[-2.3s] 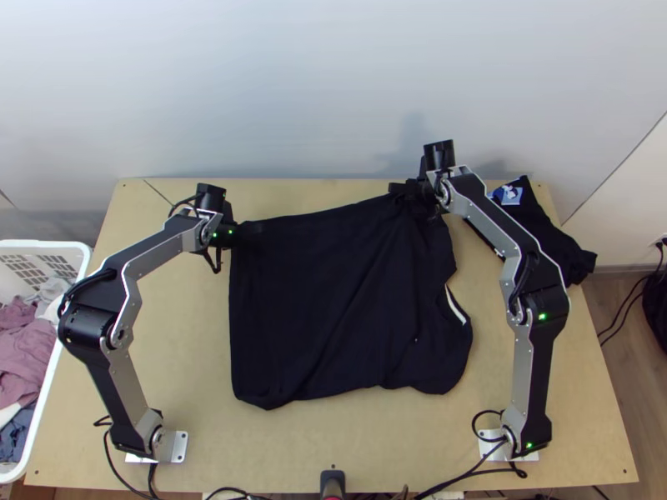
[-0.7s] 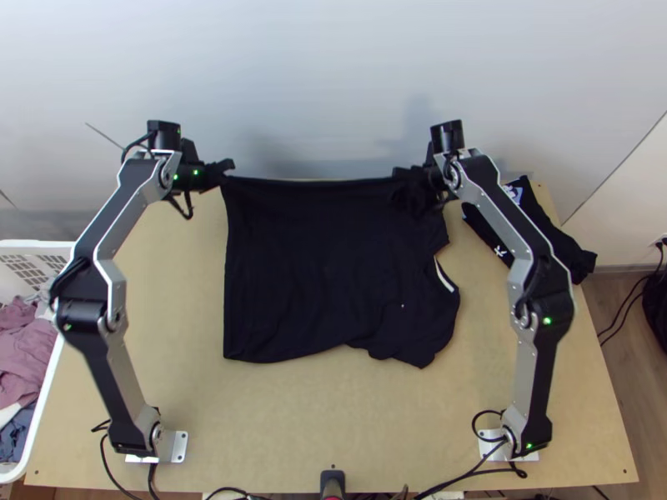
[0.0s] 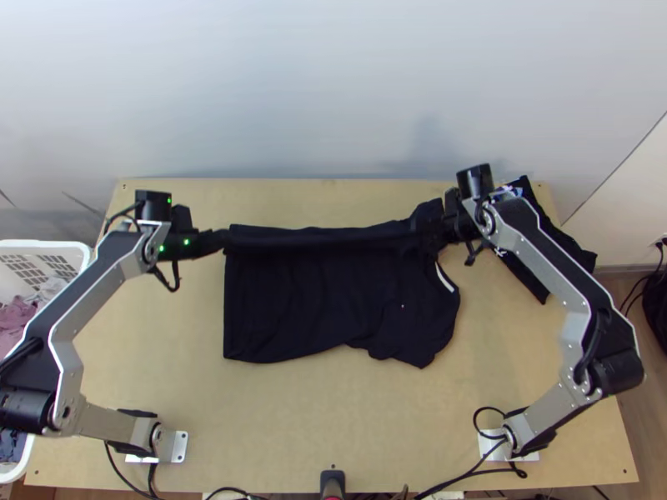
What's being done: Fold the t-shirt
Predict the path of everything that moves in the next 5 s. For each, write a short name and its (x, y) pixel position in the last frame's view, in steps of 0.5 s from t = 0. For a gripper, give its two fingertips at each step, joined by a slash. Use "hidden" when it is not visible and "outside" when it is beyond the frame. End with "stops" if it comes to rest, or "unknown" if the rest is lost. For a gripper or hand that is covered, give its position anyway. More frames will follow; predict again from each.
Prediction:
dark navy t-shirt: (340, 285) (340, 291) (340, 291) (340, 291) (340, 291) (340, 290) (341, 290) (341, 287) (340, 280) (339, 268) (338, 260)
robot's left gripper: (223, 243)/(223, 243) (226, 271)/(226, 271) (222, 289)/(245, 284) (221, 328)/(251, 328) (223, 343)/(252, 347) (239, 348)/(239, 348) (227, 336)/(227, 336) (224, 332)/(224, 332) (222, 319)/(222, 319) (218, 269)/(218, 269) (220, 236)/(220, 236)
robot's right gripper: (427, 235)/(427, 235) (427, 267)/(428, 267) (416, 265)/(448, 268) (428, 269)/(463, 276) (431, 296)/(467, 299) (420, 339)/(455, 336) (406, 364)/(440, 354) (415, 351)/(419, 350) (425, 315)/(426, 315) (431, 267)/(432, 267) (426, 230)/(426, 231)

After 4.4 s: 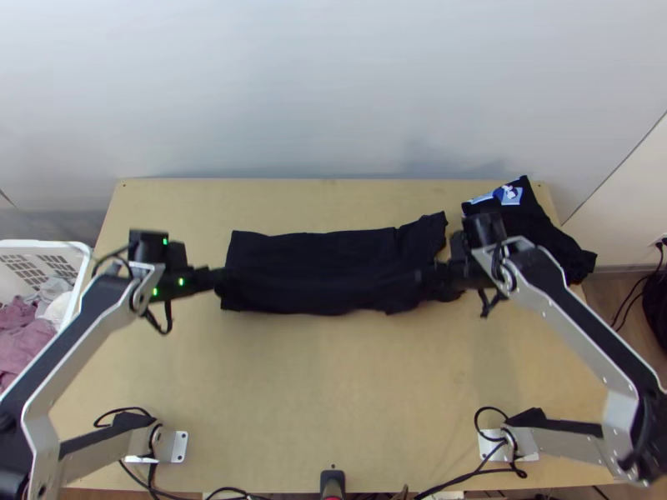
dark navy t-shirt: (339, 270) (338, 261) (337, 253) (337, 251) (338, 253) (338, 253) (338, 253) (337, 252) (334, 251) (321, 250) (310, 249)
robot's left gripper: (219, 281)/(219, 281) (219, 241)/(219, 241) (224, 225)/(224, 225) (224, 223)/(227, 221) (206, 236)/(233, 226) (213, 258)/(241, 252) (232, 259)/(254, 256) (246, 250)/(246, 250) (245, 241)/(245, 241) (229, 238)/(230, 237) (176, 245)/(177, 245)
robot's right gripper: (430, 277)/(430, 277) (427, 236)/(427, 236) (424, 221)/(424, 221) (419, 219)/(422, 220) (404, 210)/(436, 218) (380, 212)/(414, 214) (368, 219)/(402, 218) (346, 239)/(378, 236) (338, 264)/(368, 259) (344, 228)/(377, 225) (377, 215)/(413, 215)

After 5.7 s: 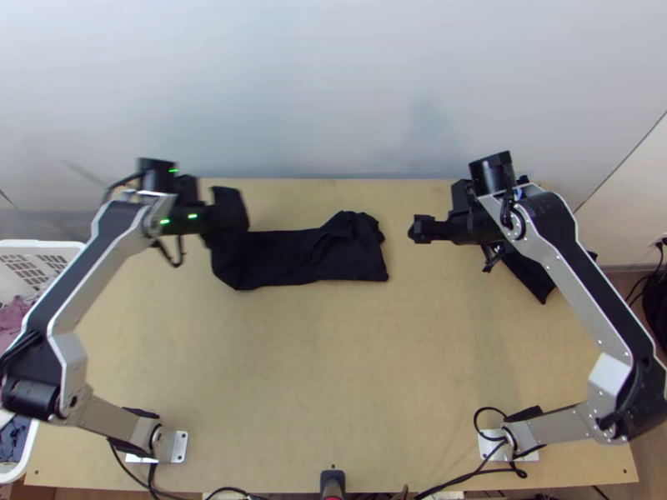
dark navy t-shirt: (297, 247) (315, 245) (324, 246) (325, 249) (325, 249) (325, 249) (325, 249) (325, 248) (327, 245) (329, 225) (427, 199)
robot's left gripper: (233, 218)/(234, 218) (316, 221)/(317, 221) (344, 233)/(362, 236) (336, 205)/(367, 208) (261, 206)/(292, 202) (234, 218)/(265, 210) (222, 227)/(251, 218) (217, 230)/(246, 220) (214, 231)/(242, 221) (213, 230)/(241, 219) (214, 236)/(242, 225)
robot's right gripper: (407, 231)/(444, 232) (421, 234)/(458, 238) (425, 237)/(462, 242) (407, 229)/(444, 231) (348, 245)/(382, 229) (325, 278)/(345, 244) (317, 293)/(325, 258) (317, 279)/(322, 246) (318, 252)/(318, 247) (323, 212)/(325, 209) (402, 157)/(406, 154)

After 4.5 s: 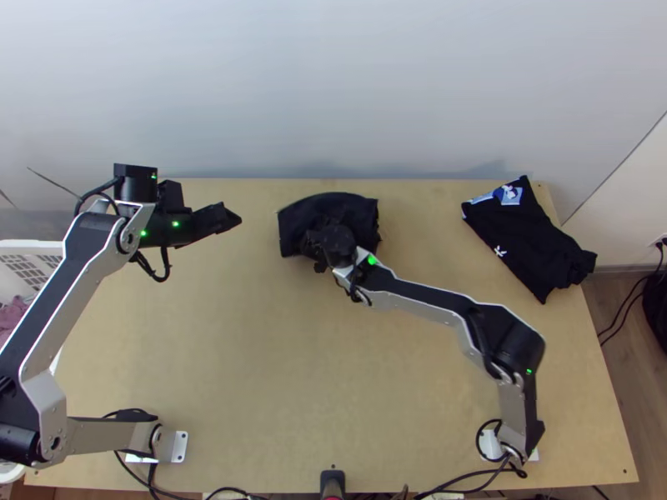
dark navy t-shirt: (329, 225) (427, 199) (536, 203) (599, 233) (562, 228) (540, 223) (536, 226) stops
robot's left gripper: (213, 230)/(241, 219) (214, 236)/(242, 225) (213, 246)/(242, 235) (209, 253)/(238, 241) (184, 255)/(213, 242) (179, 260)/(207, 246) (183, 260)/(211, 247) (189, 264)/(217, 252) (190, 266)/(219, 254) (178, 257)/(209, 245) (135, 271)/(173, 260)
robot's right gripper: (323, 212)/(325, 209) (402, 157)/(406, 154) (579, 166)/(585, 165) (642, 223)/(648, 223) (573, 195)/(577, 195) (532, 220)/(546, 219) (522, 228)/(566, 228) (528, 197)/(568, 205) (511, 232)/(545, 242) (524, 186)/(565, 194) (477, 235)/(522, 232)

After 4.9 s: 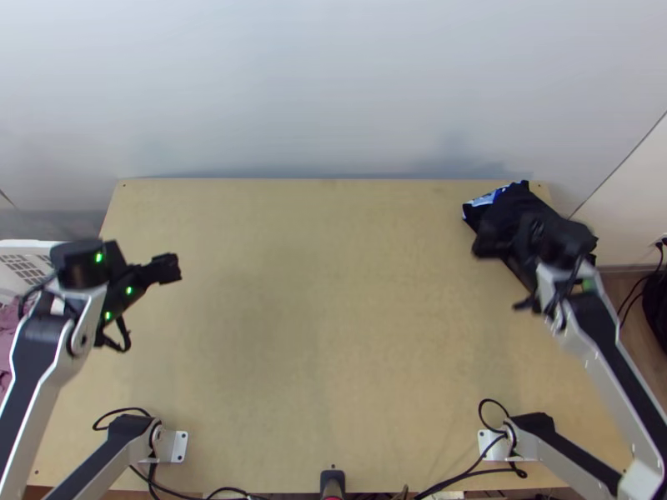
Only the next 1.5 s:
robot's left gripper: (142, 264)/(179, 253) (124, 302)/(163, 292) (108, 315)/(148, 304) (110, 316)/(149, 305)
robot's right gripper: (484, 217)/(529, 216) (472, 286)/(516, 280) (481, 305)/(525, 302) (487, 304)/(530, 304)

